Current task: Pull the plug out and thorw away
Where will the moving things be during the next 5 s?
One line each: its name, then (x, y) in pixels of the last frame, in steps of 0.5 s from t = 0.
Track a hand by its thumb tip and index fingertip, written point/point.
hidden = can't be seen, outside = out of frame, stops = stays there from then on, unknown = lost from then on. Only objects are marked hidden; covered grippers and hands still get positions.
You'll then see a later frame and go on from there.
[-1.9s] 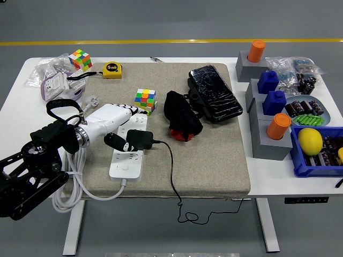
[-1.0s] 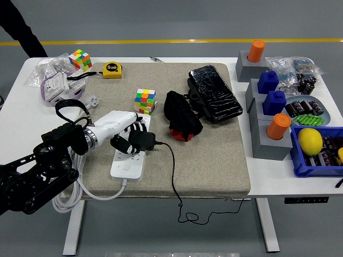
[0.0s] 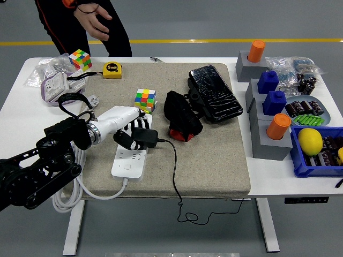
black power adapter plug: (145, 138) (158, 131) (174, 138) (190, 140) (202, 163) stops
Rubik's cube: (145, 102) (145, 102) (136, 100) (95, 124) stops
white and black robot hand: (143, 147)/(148, 127) (156, 142)/(162, 120) (171, 148)/(176, 126) (186, 152)/(192, 125) (187, 152)/(197, 113) (176, 148)/(179, 104) (153, 160)/(159, 115) (132, 165)/(140, 156) (121, 169)/(130, 167) (119, 165)/(128, 164) (120, 164)/(129, 161)
human hand on the left: (111, 18)/(108, 31) (129, 60)/(119, 73) (137, 89)/(133, 106) (125, 93)/(122, 107) (147, 103)/(145, 114) stops
human hand on the right: outside outside (144, 0)/(136, 2) (144, 3)/(135, 9) stops

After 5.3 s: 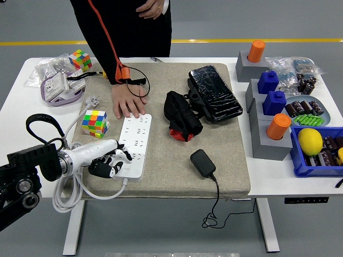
white and black robot hand: (121, 163)/(131, 160) (122, 166)/(130, 163) (120, 168)/(129, 165) (120, 169)/(129, 167) (120, 161)/(129, 159) (122, 137)/(132, 133) (115, 123)/(116, 103) (120, 116)/(110, 89) (115, 117)/(106, 89) (110, 118)/(101, 92) (110, 116)/(100, 90)
human hand on the left: (145, 102)/(144, 113) (145, 102)/(144, 113) (145, 102)/(144, 113) (145, 102)/(144, 114) (146, 102)/(144, 114) (72, 15)/(56, 24) outside outside outside outside outside

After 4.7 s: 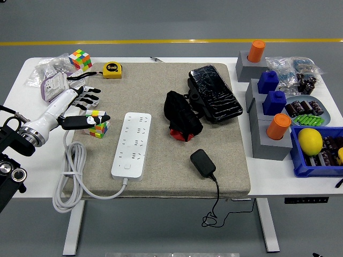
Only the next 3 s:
robot's left hand: (100, 107) (99, 105) (100, 103) (99, 102) stops

